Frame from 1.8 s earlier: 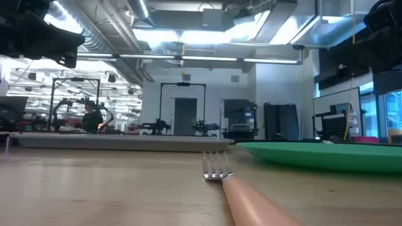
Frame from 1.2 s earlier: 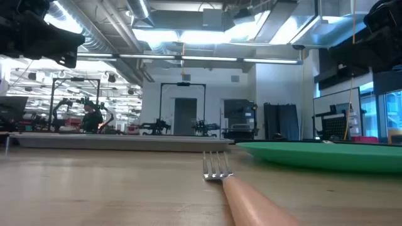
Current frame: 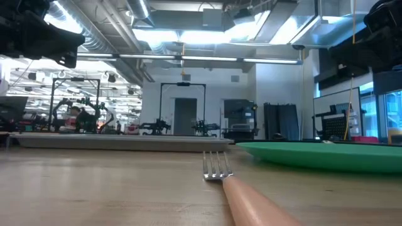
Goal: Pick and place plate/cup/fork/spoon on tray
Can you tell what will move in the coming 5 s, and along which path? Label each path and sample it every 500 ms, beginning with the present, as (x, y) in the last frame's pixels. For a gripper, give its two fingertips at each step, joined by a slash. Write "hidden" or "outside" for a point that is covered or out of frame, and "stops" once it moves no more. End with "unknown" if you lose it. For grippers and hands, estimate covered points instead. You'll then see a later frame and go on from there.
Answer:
robot's left gripper: (81, 39)/(81, 39) (89, 31)/(89, 31) (80, 7)/(80, 7) (60, 8)/(60, 8) outside (76, 16)/(76, 14) (140, 64)/(140, 63) (165, 112)/(165, 112) (171, 115)/(171, 115) (173, 90)/(175, 87) (147, 14)/(143, 5)
robot's right gripper: (332, 53)/(330, 54) (331, 52)/(330, 52) (323, 36)/(323, 37) (323, 39)/(322, 39) (324, 49)/(323, 50) (322, 52)/(321, 53) (324, 39)/(323, 40) (312, 38)/(311, 39) (313, 45)/(312, 46) stops

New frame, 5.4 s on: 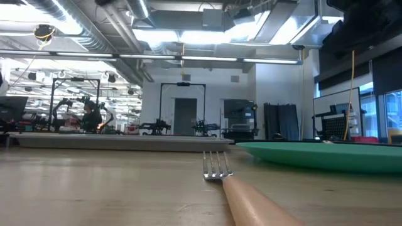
robot's right gripper: (323, 49)/(322, 50) (325, 48)/(325, 49) (329, 54)/(328, 55) (330, 55)/(329, 56) (330, 55)/(329, 56) (333, 60)/(332, 61) stops

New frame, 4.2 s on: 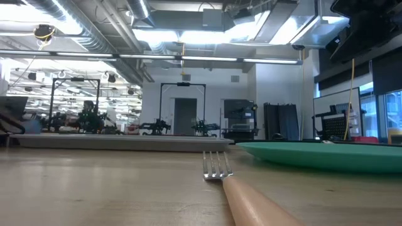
purple translucent cup: hidden hidden hidden hidden hidden hidden hidden hidden hidden (72, 71) (86, 88)
robot's left gripper: outside outside outside outside outside outside outside outside (23, 17)/(23, 17) (83, 55)/(83, 54) (102, 79)/(102, 79)
robot's right gripper: (333, 59)/(332, 60) (333, 59)/(332, 60) (333, 59)/(332, 60) (333, 59)/(332, 60) (333, 60)/(332, 61) (333, 60)/(332, 60) (333, 59)/(332, 60) (333, 59)/(332, 60) (328, 53)/(327, 54) stops

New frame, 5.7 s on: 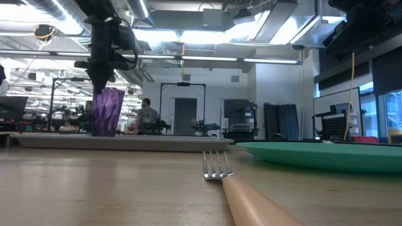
robot's left gripper: (100, 93)/(100, 93) (98, 93)/(100, 93) (103, 82)/(105, 82) (125, 48)/(127, 48) (126, 27)/(127, 26) (110, 6)/(111, 4) (106, 20)/(106, 19) (104, 13)/(105, 12) stops
robot's right gripper: (327, 51)/(326, 52) (327, 51)/(326, 52) (327, 51)/(326, 52) (317, 35)/(317, 36) (312, 27)/(312, 28) (312, 16)/(311, 17) (307, 29)/(307, 30) (293, 65)/(294, 67) (289, 83)/(290, 84) (278, 96)/(278, 98) (271, 127)/(267, 128)

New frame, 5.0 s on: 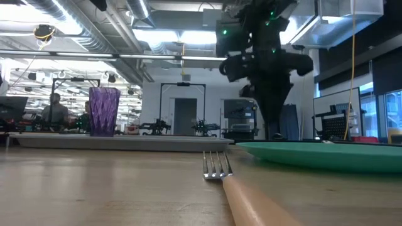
green plate: (337, 156) (337, 156) (337, 156) (337, 152) (333, 135) (329, 119) (322, 129) (315, 138) (311, 141) (312, 132) (312, 124)
robot's right gripper: (272, 125)/(268, 126) (262, 140)/(258, 141) (261, 139)/(256, 141) (262, 143)/(257, 145) (265, 152)/(259, 153) (258, 152)/(257, 152) (258, 152)/(258, 152) (250, 144)/(250, 144) (252, 144)/(249, 144) (248, 143)/(244, 143) (247, 146)/(243, 147)

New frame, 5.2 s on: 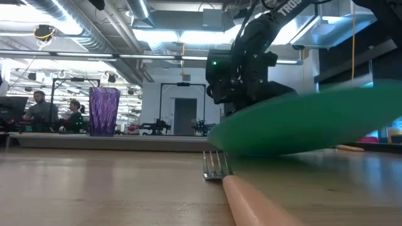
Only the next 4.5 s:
green plate: (313, 121) (305, 122) (298, 122) (295, 128) (304, 147) (310, 153) stops
robot's right gripper: (251, 152)/(247, 153) (249, 153)/(249, 153) (244, 149)/(244, 149) (260, 149)/(258, 149) (259, 134)/(257, 134) (280, 92)/(278, 93) (317, 1)/(315, 3) outside outside outside

